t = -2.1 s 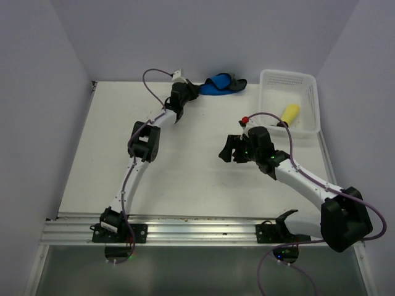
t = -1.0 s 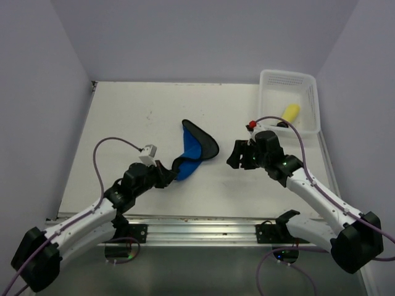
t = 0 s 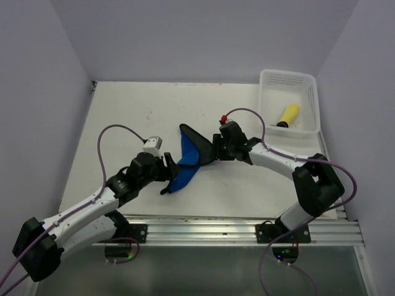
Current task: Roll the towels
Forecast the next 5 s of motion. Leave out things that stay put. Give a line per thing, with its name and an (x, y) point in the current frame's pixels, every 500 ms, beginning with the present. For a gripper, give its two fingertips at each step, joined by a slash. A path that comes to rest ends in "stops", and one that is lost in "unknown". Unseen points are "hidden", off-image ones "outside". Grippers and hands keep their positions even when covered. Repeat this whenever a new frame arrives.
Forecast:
blue and dark grey towel: (193, 156) (193, 158) (195, 159) (196, 160) (195, 158) (194, 151) (194, 161) (194, 164) (194, 167) stops
robot's left gripper: (168, 168)/(180, 168) (185, 143)/(198, 144) (195, 148)/(206, 150) (203, 151)/(204, 151) (190, 135)/(190, 135) (174, 127)/(174, 127) (174, 132)/(174, 132) (174, 164)/(177, 165) (165, 161)/(174, 162) (162, 157)/(173, 157) (159, 158)/(172, 159)
robot's right gripper: (211, 156)/(219, 156) (218, 158)/(218, 158) (220, 165)/(220, 165) (220, 166)/(220, 166) (224, 160)/(224, 160) (224, 155)/(224, 155) (226, 175)/(231, 175) (219, 160)/(227, 160) (192, 146)/(199, 145) (189, 147)/(195, 145) (191, 146)/(191, 146)

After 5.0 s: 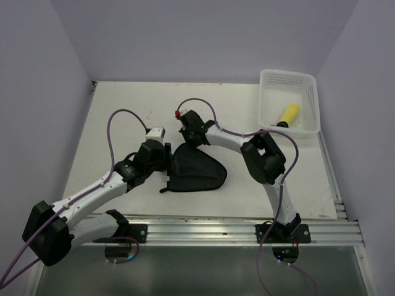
blue and dark grey towel: (194, 170) (207, 163) (207, 165) (207, 164) (207, 164) (207, 163) (205, 156) (205, 158) (207, 155) (210, 159) (209, 164)
robot's left gripper: (159, 159)/(172, 159) (160, 157)/(173, 157) (172, 142)/(185, 145) (164, 151)/(176, 154) (178, 144)/(188, 149) (186, 143)/(186, 143) (175, 130)/(175, 130) (175, 138)/(175, 138) (182, 126)/(182, 126) (187, 133)/(187, 133) (184, 144)/(184, 144)
robot's right gripper: (191, 146)/(191, 146) (221, 145)/(221, 145) (223, 146)/(223, 146) (225, 146)/(225, 146) (225, 146)/(225, 146) (225, 146)/(225, 146) (230, 135)/(230, 135) (233, 144)/(233, 144) (239, 132)/(239, 132) (245, 139)/(245, 139) (240, 154)/(240, 154)

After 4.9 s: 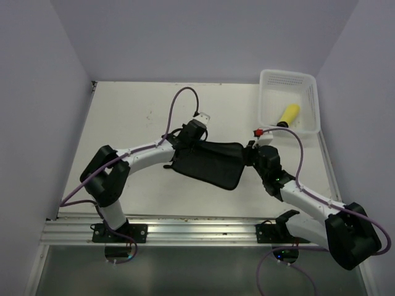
blue and dark grey towel: (209, 163) (210, 167) (211, 168) (211, 168) (212, 168) (212, 168) (212, 168) (212, 168) (212, 168) (205, 164) (200, 162)
robot's left gripper: (186, 140)/(186, 140) (186, 152)/(186, 152) (184, 156)/(184, 156) (182, 161)/(182, 161) (178, 163)/(187, 168) (179, 159)/(191, 165) (178, 161)/(192, 167) (168, 153)/(182, 155) (162, 154)/(175, 154) (167, 152)/(179, 152) (169, 152)/(181, 153)
robot's right gripper: (243, 149)/(243, 149) (241, 162)/(242, 162) (241, 167)/(241, 167) (240, 170)/(240, 170) (236, 170)/(241, 170) (242, 175)/(248, 175) (238, 176)/(246, 178) (241, 180)/(242, 181) (245, 177)/(245, 177) (228, 155)/(228, 155) (200, 153)/(200, 153)

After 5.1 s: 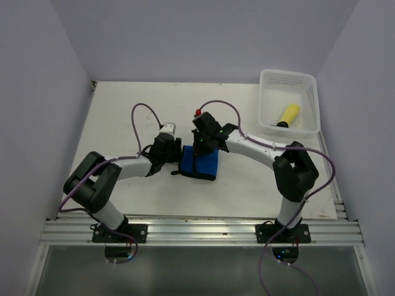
blue and dark grey towel: (199, 162) (198, 162) (196, 161) (195, 161) (195, 161) (195, 161) (194, 160) (191, 165) (193, 173) stops
robot's left gripper: (169, 153)/(181, 153) (168, 153)/(180, 154) (167, 154)/(180, 155) (159, 150)/(174, 150) (177, 145)/(191, 148) (193, 151)/(197, 152) (188, 154)/(188, 154) (184, 161)/(184, 161) (183, 170)/(183, 170) (178, 161)/(181, 161) (184, 152)/(189, 152)
robot's right gripper: (194, 154)/(194, 154) (188, 155)/(188, 155) (182, 153)/(186, 152) (191, 139)/(195, 139) (209, 144)/(209, 144) (209, 150)/(209, 150) (211, 149)/(211, 149) (207, 167)/(208, 167) (210, 180)/(211, 180) (206, 175)/(211, 175) (210, 182)/(216, 182)

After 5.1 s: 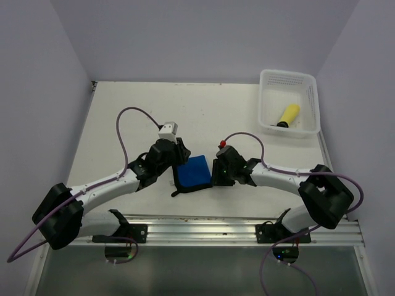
blue and dark grey towel: (192, 174) (190, 173) (190, 173) (188, 173) (187, 173) (186, 174) (185, 173) (185, 174) (185, 179) (184, 181) (184, 183)
robot's left gripper: (184, 151)/(190, 152) (184, 152)/(190, 153) (183, 151)/(192, 152) (186, 150)/(195, 151) (195, 152)/(205, 154) (197, 160)/(206, 162) (197, 159)/(204, 160) (198, 158)/(198, 158) (193, 162)/(193, 162) (196, 161)/(196, 161) (192, 166)/(192, 166)
robot's right gripper: (210, 183)/(216, 184) (207, 183)/(213, 184) (206, 181)/(213, 182) (205, 182)/(206, 182) (203, 183)/(203, 183) (201, 183)/(201, 183) (201, 183)/(201, 183) (202, 183)/(202, 183) (203, 185)/(203, 185) (204, 188)/(204, 188) (199, 194)/(199, 194)

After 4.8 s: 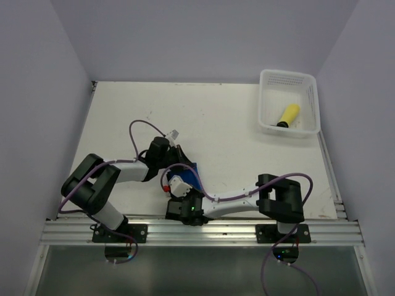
blue and dark grey towel: (185, 181) (182, 185) (180, 186) (179, 189) (180, 192) (180, 193) (179, 195) (178, 199) (176, 200) stops
robot's left gripper: (194, 165)/(194, 165) (188, 170)/(188, 170) (186, 171)/(186, 171) (180, 173)/(182, 172) (175, 151)/(175, 150) (193, 176)/(193, 176) (186, 183)/(186, 183) (183, 182)/(183, 182) stops
robot's right gripper: (202, 192)/(202, 192) (198, 196)/(198, 196) (196, 198)/(196, 198) (194, 199)/(194, 199) (196, 203)/(196, 203) (197, 203)/(197, 203) (197, 204)/(197, 202) (192, 209)/(198, 201) (202, 192)/(209, 190) (193, 194)/(200, 194) (192, 197)/(197, 197)

